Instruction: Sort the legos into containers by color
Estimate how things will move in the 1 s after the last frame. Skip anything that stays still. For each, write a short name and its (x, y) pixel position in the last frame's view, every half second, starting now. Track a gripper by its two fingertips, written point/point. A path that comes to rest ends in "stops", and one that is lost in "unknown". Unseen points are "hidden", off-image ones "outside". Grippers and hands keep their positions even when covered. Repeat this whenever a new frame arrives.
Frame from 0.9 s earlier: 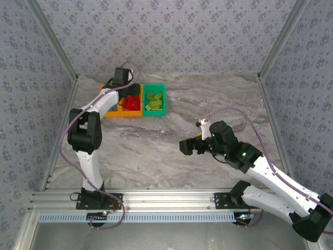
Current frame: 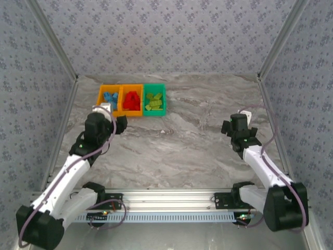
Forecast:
robot's left gripper: (109, 116)/(123, 116) (93, 128)/(112, 127) (95, 124)/(112, 123)
robot's right gripper: (229, 124)/(248, 129) (228, 121)/(246, 125) (225, 119)/(243, 121)

